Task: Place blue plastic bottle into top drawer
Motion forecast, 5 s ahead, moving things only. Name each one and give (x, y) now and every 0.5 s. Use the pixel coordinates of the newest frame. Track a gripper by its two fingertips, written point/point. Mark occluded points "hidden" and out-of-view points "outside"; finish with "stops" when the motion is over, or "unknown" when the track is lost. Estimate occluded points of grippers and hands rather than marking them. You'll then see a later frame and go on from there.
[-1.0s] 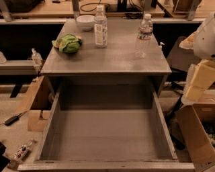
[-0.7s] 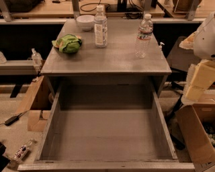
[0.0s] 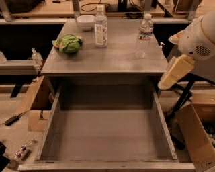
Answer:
robot gripper: (162, 87)/(170, 39) (149, 75)/(165, 33) (136, 62)/(161, 27) (126, 52)/(158, 21) (118, 46)/(151, 16) (107, 36)/(140, 10) (96, 23)/(128, 3) (92, 19)/(120, 4) (89, 19)/(115, 7) (84, 23)/(107, 13) (82, 25)/(98, 19)

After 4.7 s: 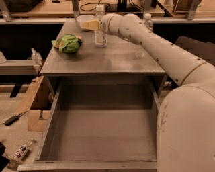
clear plastic bottle with white and blue label: (100, 27) (95, 27) (93, 28) (93, 26) (97, 21) (105, 24) (109, 35) (109, 50) (105, 73) (101, 93) (99, 102)
robot gripper: (81, 25)/(103, 17) (83, 25)/(96, 20) (83, 25)/(93, 21) (83, 23)/(93, 19) (86, 17)/(95, 13) (92, 23)/(102, 16) (98, 34)/(107, 26) (99, 49)/(107, 41) (96, 74)/(104, 64) (93, 95)/(101, 85) (91, 103)/(98, 93)

